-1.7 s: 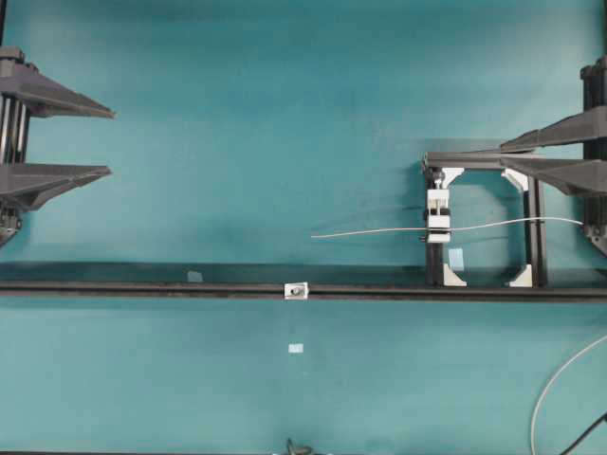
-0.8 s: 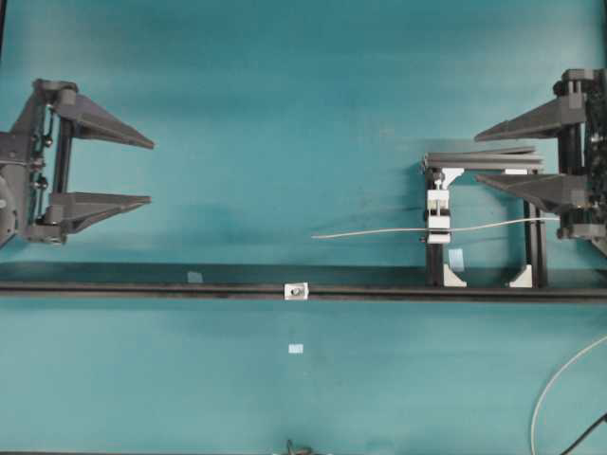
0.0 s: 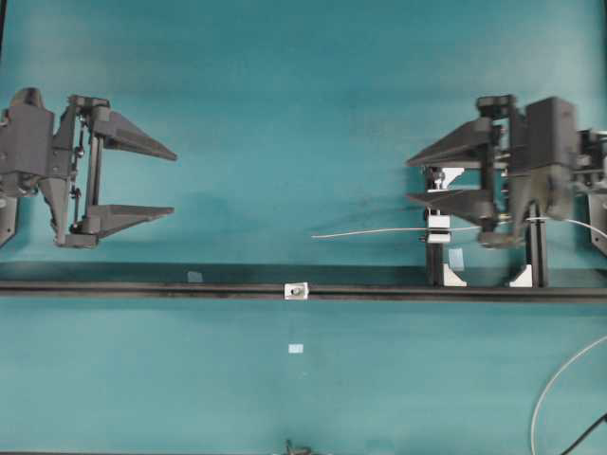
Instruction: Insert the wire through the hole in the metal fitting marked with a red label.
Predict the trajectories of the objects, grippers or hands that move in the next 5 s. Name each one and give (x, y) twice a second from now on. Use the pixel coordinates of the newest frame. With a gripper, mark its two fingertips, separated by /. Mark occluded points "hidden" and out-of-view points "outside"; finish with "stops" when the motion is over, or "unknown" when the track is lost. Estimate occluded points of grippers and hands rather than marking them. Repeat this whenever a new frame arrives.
thin white wire: (450, 229) (450, 229) (450, 229) (450, 229) (450, 229) (450, 229) (450, 229) (450, 229) (453, 227) (458, 221) (465, 202)
robot's left gripper: (177, 157)/(173, 213) (185, 166)/(182, 220) (189, 166)/(187, 218) (186, 161)/(185, 213) (186, 158)/(185, 210) (186, 156)/(185, 207) (186, 153)/(186, 205) (185, 152)/(186, 204) (185, 152)/(186, 203) (185, 151)/(186, 203) (187, 147)/(188, 199)
robot's right gripper: (419, 201)/(421, 157) (394, 210)/(397, 168) (384, 225)/(387, 184) (377, 236)/(380, 196) (367, 240)/(371, 201) (358, 241)/(362, 204) (359, 242)/(363, 205) (360, 228)/(361, 220) (361, 225)/(361, 224) (369, 219)/(369, 218) (380, 213)/(381, 212)

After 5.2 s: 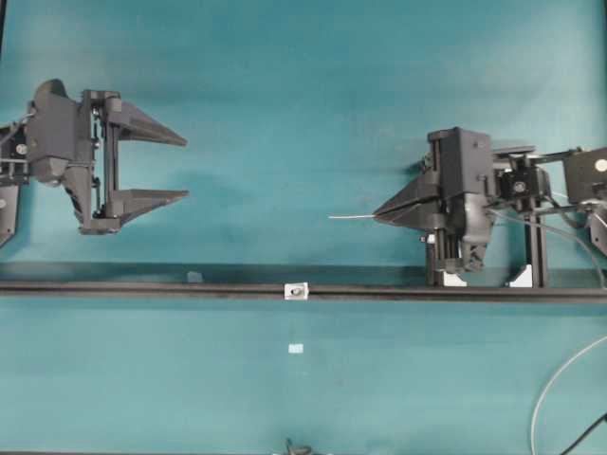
thin white wire: (469, 201) (470, 220) (470, 245) (471, 255) (470, 258) (469, 261) (468, 264) (466, 266) (464, 268) stops
robot's left gripper: (185, 143)/(187, 195) (186, 161)/(185, 214) (196, 179)/(193, 231) (220, 200)/(215, 251) (225, 219)/(218, 270) (234, 238)/(225, 288) (235, 240)/(226, 289) (236, 240)/(227, 290) stops
robot's right gripper: (386, 214)/(386, 212) (394, 236)/(394, 235) (390, 264)/(390, 262) (385, 281)/(385, 280) (379, 285)/(379, 284) (377, 288)/(377, 287) (374, 290)/(374, 289) (372, 291)/(372, 290) (369, 293)/(369, 292) (364, 296)/(364, 295) (360, 295)/(361, 294)

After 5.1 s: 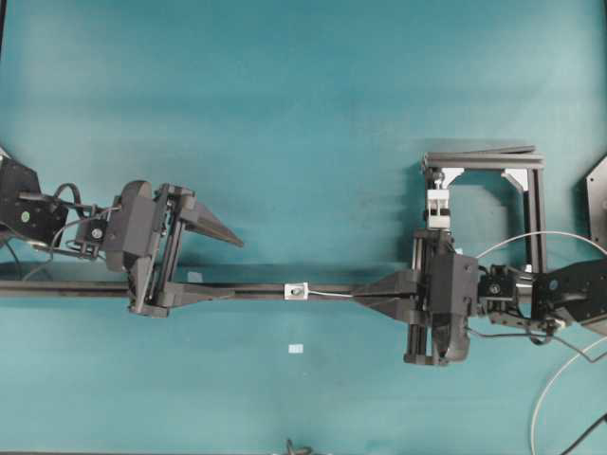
thin white wire: (459, 270) (455, 271) (449, 273) (443, 275) (440, 276) (439, 276) (439, 276) (439, 276) (439, 277) (439, 277) (427, 270)
robot's left gripper: (240, 243)/(231, 293) (241, 244)/(232, 293) (241, 244)/(232, 293) (244, 244)/(235, 294) (246, 246)/(237, 295) (260, 256)/(252, 305) (271, 271)/(263, 319) (274, 292)/(272, 304) (273, 300)/(273, 300) (271, 300)/(271, 300) (247, 293)/(247, 293)
robot's right gripper: (360, 295)/(360, 294) (353, 294)/(353, 293) (338, 291)/(338, 290) (327, 294)/(327, 293) (318, 294)/(319, 293) (318, 294)/(318, 293) (318, 294)/(318, 293) (318, 294)/(318, 293) (318, 294)/(318, 293) (317, 297)/(318, 292) (326, 326)/(336, 265)

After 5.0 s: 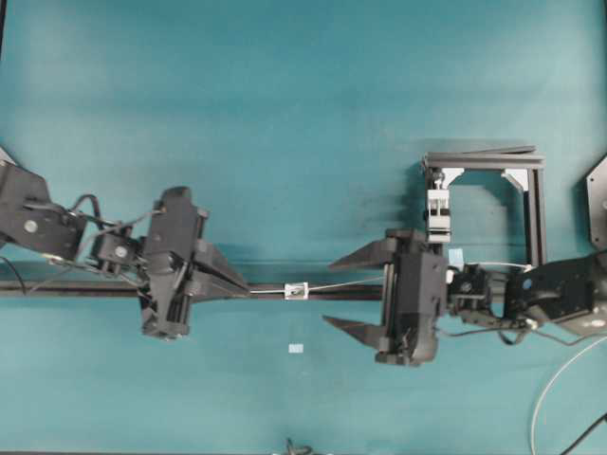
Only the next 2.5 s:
thin white wire: (427, 270) (408, 300) (393, 308) (393, 309) (411, 306) (415, 309)
robot's left gripper: (246, 292)/(246, 292) (200, 279)/(200, 279) (163, 269)/(163, 269) (168, 268)/(168, 271) (176, 222)/(172, 285) (186, 172)/(183, 240)
robot's right gripper: (326, 326)/(336, 265) (349, 315)/(358, 254) (351, 313)/(360, 253) (351, 313)/(361, 253) (355, 307)/(363, 246) (377, 256)/(389, 191)

